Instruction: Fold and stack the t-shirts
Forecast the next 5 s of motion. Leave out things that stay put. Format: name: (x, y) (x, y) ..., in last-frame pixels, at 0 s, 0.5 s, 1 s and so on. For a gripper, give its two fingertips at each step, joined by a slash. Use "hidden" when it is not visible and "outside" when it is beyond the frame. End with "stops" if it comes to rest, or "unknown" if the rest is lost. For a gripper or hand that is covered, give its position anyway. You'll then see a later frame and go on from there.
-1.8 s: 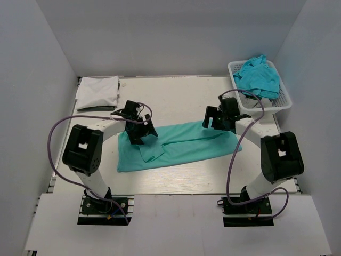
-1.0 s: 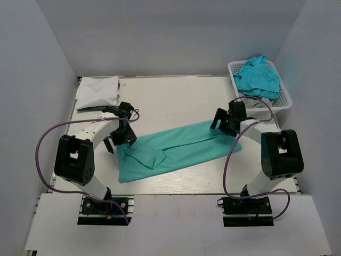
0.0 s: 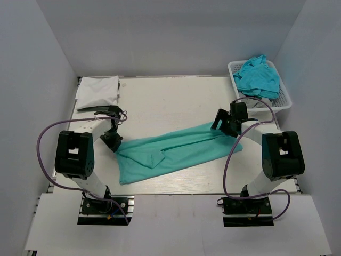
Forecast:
teal t-shirt: (176, 153) (178, 151) (178, 151) (179, 151) (180, 151) (180, 150) (180, 150) (179, 154) (178, 155) (180, 150) (186, 132)
robot's left gripper: (113, 151)/(115, 150) (107, 157)/(118, 148) (140, 138)/(155, 133) (141, 156)/(158, 155) (137, 159)/(151, 159) (128, 173)/(142, 173) (142, 156)/(160, 154) (136, 177)/(154, 176) (140, 153)/(158, 150) (138, 163)/(155, 157) (154, 101)/(167, 98)
robot's right gripper: (213, 127)/(226, 133) (215, 127)/(228, 133) (216, 129)/(229, 134) (216, 130)/(230, 135) (217, 130)/(232, 136) (218, 131)/(232, 136) (219, 128)/(233, 133) (219, 128)/(233, 133) (216, 125)/(231, 128) (208, 134)/(223, 136) (197, 155)/(211, 155)

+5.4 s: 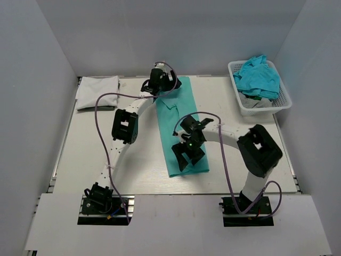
teal t-shirt: (182, 127) (177, 126) (174, 126) (174, 126) (174, 126) (174, 126) (174, 121) (173, 112) (173, 106) stops
robot's left gripper: (168, 86)/(180, 84) (169, 83)/(180, 79) (148, 64)/(164, 59) (145, 168)/(161, 164) (147, 176)/(160, 173) (155, 175)/(157, 175) (159, 165)/(159, 165) (161, 135)/(161, 135) (160, 113)/(160, 113) (161, 110)/(161, 110) (151, 96)/(163, 88)
robot's right gripper: (180, 171)/(192, 165) (168, 172)/(178, 164) (173, 153)/(187, 146) (185, 165)/(200, 162) (185, 169)/(200, 168) (192, 171)/(193, 171) (191, 165)/(191, 165) (188, 136)/(188, 136) (188, 114)/(188, 114) (186, 110)/(186, 110) (180, 90)/(192, 95)

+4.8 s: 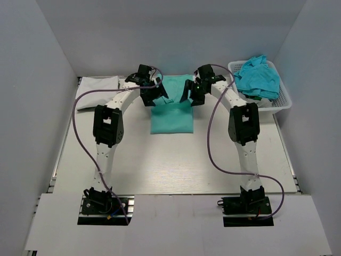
teal t-shirt: (173, 105) (173, 105) (173, 105) (173, 105) (175, 106) (176, 126) (176, 143) (176, 141) (177, 137) (176, 125) (175, 119)
robot's left gripper: (155, 105)/(167, 98) (140, 93)/(153, 86) (144, 134)/(159, 130) (150, 134)/(158, 132) (156, 132)/(156, 132) (152, 149)/(152, 149) (155, 141)/(155, 141) (157, 132)/(157, 132) (158, 121)/(158, 121) (160, 110)/(163, 109) (152, 108)/(166, 102)
robot's right gripper: (181, 101)/(191, 105) (185, 89)/(196, 93) (187, 130)/(200, 133) (187, 129)/(195, 132) (189, 131)/(189, 131) (194, 156)/(194, 156) (195, 162)/(195, 162) (195, 148)/(195, 148) (195, 132)/(195, 132) (191, 115)/(194, 117) (194, 102)/(206, 107)

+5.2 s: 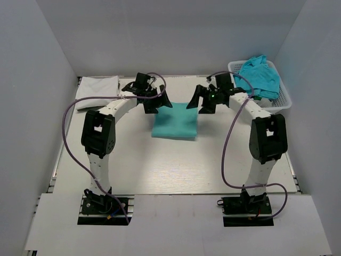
teal t-shirt: (175, 119) (175, 128) (176, 144) (175, 148) (175, 147) (174, 142) (173, 135) (173, 131) (173, 131) (175, 130) (179, 128)
robot's left gripper: (158, 112)/(171, 106) (159, 139)/(172, 133) (148, 139)/(164, 136) (156, 136)/(161, 135) (159, 134)/(159, 134) (157, 126)/(157, 126) (154, 125)/(154, 125) (148, 120)/(163, 116) (146, 128)/(161, 126) (158, 127)/(162, 126) (164, 124)/(166, 124)
robot's right gripper: (187, 108)/(198, 112) (180, 134)/(191, 136) (184, 144)/(197, 142) (191, 140)/(202, 141) (191, 132)/(191, 132) (190, 125)/(190, 125) (192, 121)/(192, 121) (183, 112)/(195, 115) (190, 114)/(202, 117) (195, 122)/(208, 125) (203, 122)/(217, 125)

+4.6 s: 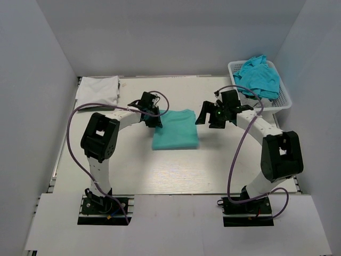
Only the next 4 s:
teal t-shirt: (175, 130) (180, 128) (152, 111) (124, 89) (108, 80) (103, 86) (99, 89) stops
robot's left gripper: (159, 127)/(162, 126) (163, 124)/(164, 124) (143, 101)/(145, 101) (116, 74)/(118, 75) (98, 70)/(100, 70) (93, 77)/(95, 77) (74, 82)/(87, 81) (80, 79)/(94, 75) (121, 108)/(136, 105)
robot's right gripper: (196, 123)/(209, 126) (204, 121)/(218, 125) (207, 123)/(221, 127) (207, 118)/(220, 123) (204, 112)/(217, 116) (202, 112)/(215, 117) (201, 109)/(214, 115) (201, 113)/(214, 119) (207, 130)/(220, 134)

